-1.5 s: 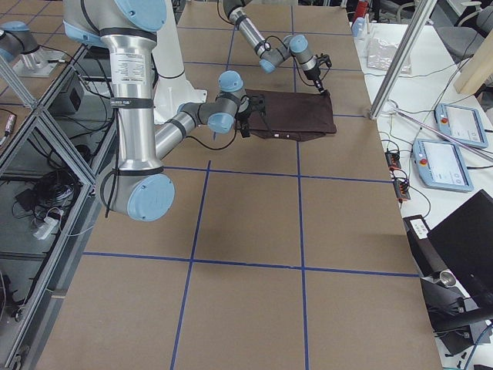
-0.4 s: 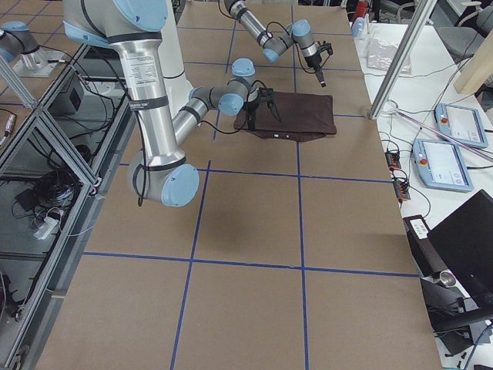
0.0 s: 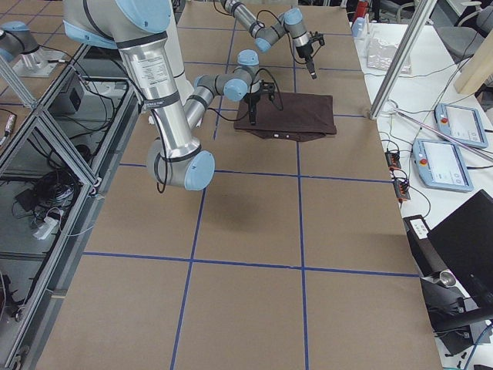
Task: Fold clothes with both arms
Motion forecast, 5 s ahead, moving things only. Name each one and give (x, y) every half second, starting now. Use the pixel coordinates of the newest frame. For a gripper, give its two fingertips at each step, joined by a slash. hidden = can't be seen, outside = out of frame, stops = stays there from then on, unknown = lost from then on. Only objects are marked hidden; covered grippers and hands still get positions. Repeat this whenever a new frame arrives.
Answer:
robot's right gripper: (254, 111)/(253, 125) (248, 114)/(248, 126) (244, 120)/(244, 130) (243, 125)/(243, 134) (244, 126)/(244, 136) (245, 125)/(245, 134) (245, 126)/(245, 136) (247, 128)/(247, 138) (250, 133)/(249, 142) (253, 140)/(254, 150) (267, 126)/(269, 136)

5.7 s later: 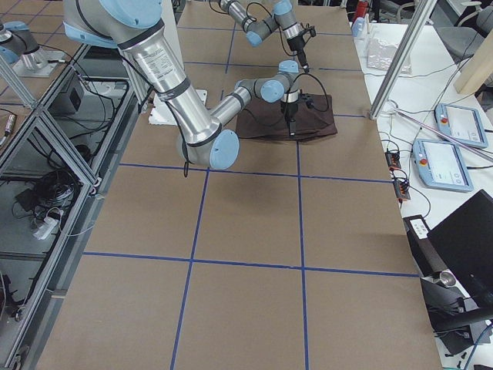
robot's left gripper: (307, 68)/(307, 73) (304, 65)/(304, 69) (304, 64)/(304, 69) (304, 64)/(304, 68) (304, 64)/(304, 68) (304, 64)/(304, 68) (304, 64)/(303, 68) (287, 72)/(290, 75) (260, 79)/(264, 84) (241, 88)/(246, 94) (239, 90)/(244, 96)
robot's right gripper: (287, 128)/(291, 138) (289, 128)/(293, 137) (289, 130)/(293, 139) (289, 131)/(293, 140) (290, 133)/(295, 142) (296, 143)/(301, 152) (302, 129)/(306, 140) (288, 110)/(290, 124) (270, 106)/(270, 120) stops

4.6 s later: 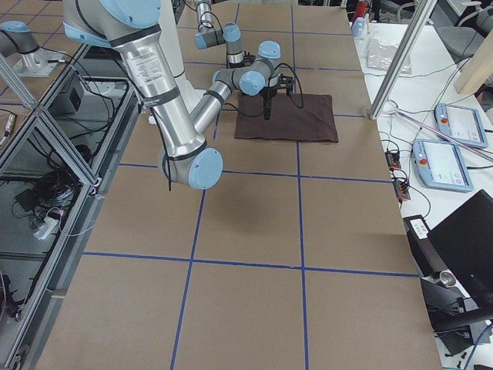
robot's right gripper: (267, 104)/(267, 119) (267, 104)/(266, 119) (267, 104)/(266, 119) (267, 106)/(266, 120) (261, 109)/(256, 123) (252, 113)/(243, 126) (248, 122)/(237, 132) (247, 125)/(236, 135) stops

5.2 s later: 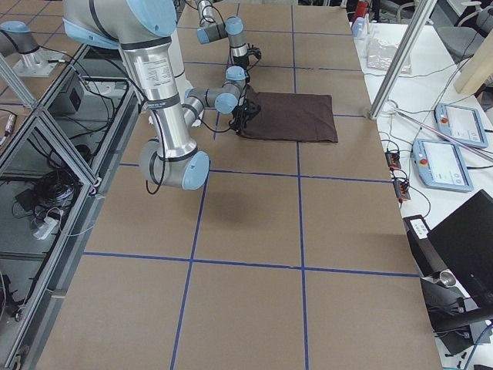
dark brown shirt: (286, 116) (287, 117) (284, 116) (273, 114) (273, 113) (278, 112) (282, 112) stops
robot's left gripper: (247, 88)/(247, 88) (247, 88)/(247, 88) (247, 87)/(247, 87) (232, 80)/(233, 80) (222, 75)/(222, 75) (252, 76)/(252, 76) (281, 81)/(281, 81) (300, 73)/(304, 78) (306, 60)/(309, 67) (311, 20)/(310, 28) (311, 6)/(309, 14)
robot's right gripper: (244, 127)/(238, 133) (243, 129)/(242, 130) (245, 124)/(244, 124) (234, 113)/(234, 114) (230, 109)/(229, 110) (260, 107)/(259, 108) (288, 118)/(287, 119) (312, 117)/(307, 127) (320, 120)/(315, 134) (324, 158)/(324, 179) (311, 203)/(312, 227)

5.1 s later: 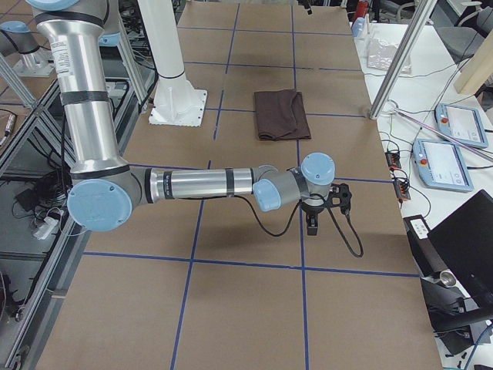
robot's left gripper: (311, 6)/(309, 14) outside/(299, 4) outside outside stops
robot's right gripper: (310, 205)/(310, 230) (303, 223)/(305, 248) (280, 246)/(282, 274) (260, 263)/(259, 294) (273, 236)/(269, 263) (273, 225)/(269, 252) (270, 234)/(267, 262) stops

